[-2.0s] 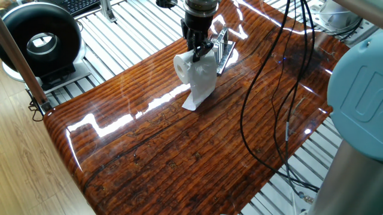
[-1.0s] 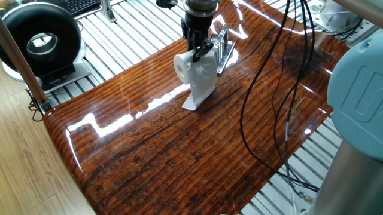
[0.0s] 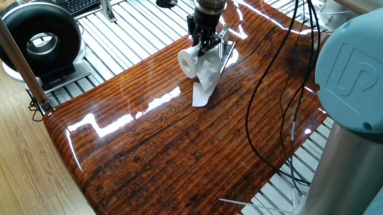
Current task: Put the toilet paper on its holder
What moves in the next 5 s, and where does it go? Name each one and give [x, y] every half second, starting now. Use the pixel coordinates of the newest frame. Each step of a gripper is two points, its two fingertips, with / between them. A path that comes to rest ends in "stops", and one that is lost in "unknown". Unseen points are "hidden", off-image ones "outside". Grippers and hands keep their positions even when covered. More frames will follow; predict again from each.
white toilet paper roll: [199, 62] [200, 61] [203, 60] [205, 60] [205, 60] [206, 61] [211, 63] [211, 63] [211, 63] [211, 63] [220, 66]
gripper: [197, 53]/[197, 53] [199, 52]/[199, 52] [201, 53]/[201, 53] [203, 53]/[203, 53] [208, 53]/[208, 52] [210, 55]/[209, 55] [211, 58]/[211, 57] [212, 58]/[212, 58] [211, 60]/[211, 60] [214, 61]/[213, 61] [219, 60]/[219, 60]

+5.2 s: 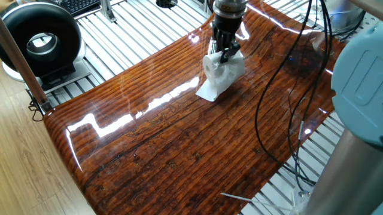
white toilet paper roll: [223, 67] [226, 65] [230, 62] [227, 62] [221, 63] [221, 63] [213, 64] [205, 64] [205, 64] [201, 62] [195, 58]
gripper: [227, 56]/[227, 56] [226, 54]/[226, 54] [221, 54]/[221, 53] [213, 53]/[213, 53] [207, 53]/[207, 52] [201, 56]/[201, 55] [193, 54]/[193, 54] [188, 52]/[188, 52] [191, 52]/[191, 52] [193, 51]/[193, 51] [193, 49]/[193, 49]

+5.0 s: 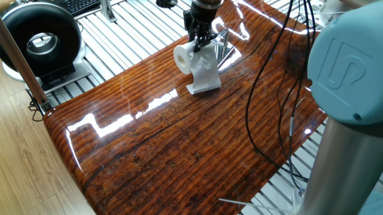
white toilet paper roll: [195, 58] [196, 58] [197, 58] [198, 58] [201, 58] [203, 57] [204, 57] [208, 55] [209, 54] [211, 54] [212, 53]
gripper: [193, 49]/[193, 49] [192, 49]/[192, 48] [193, 49]/[193, 49] [197, 50]/[197, 49] [201, 49]/[201, 49] [205, 48]/[204, 48] [207, 47]/[207, 47] [207, 47]/[207, 46] [207, 45]/[207, 45] [209, 45]/[209, 45] [211, 45]/[211, 45]

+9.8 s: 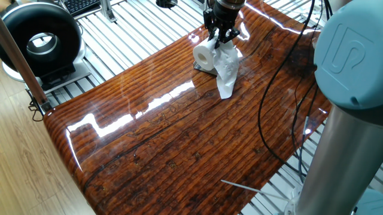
white toilet paper roll: [214, 53] [214, 53] [216, 51] [217, 50] [218, 49] [223, 46] stops
gripper: [213, 47]/[213, 47] [212, 47]/[212, 47] [212, 47]/[212, 47] [213, 46]/[213, 46] [214, 45]/[214, 45] [217, 43]/[217, 43] [221, 41]/[221, 41] [229, 43]/[222, 37] [232, 44]/[220, 35] [235, 44]/[219, 32] [239, 44]/[223, 30]

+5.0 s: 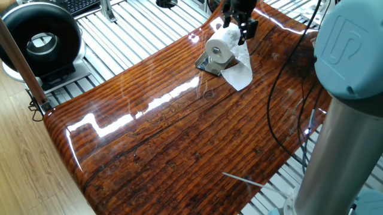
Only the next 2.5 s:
gripper: [238, 45]/[225, 30] [232, 48]/[224, 32] [219, 51]/[219, 36] [209, 54]/[213, 42] [199, 50]/[205, 45] [195, 45]/[195, 45]

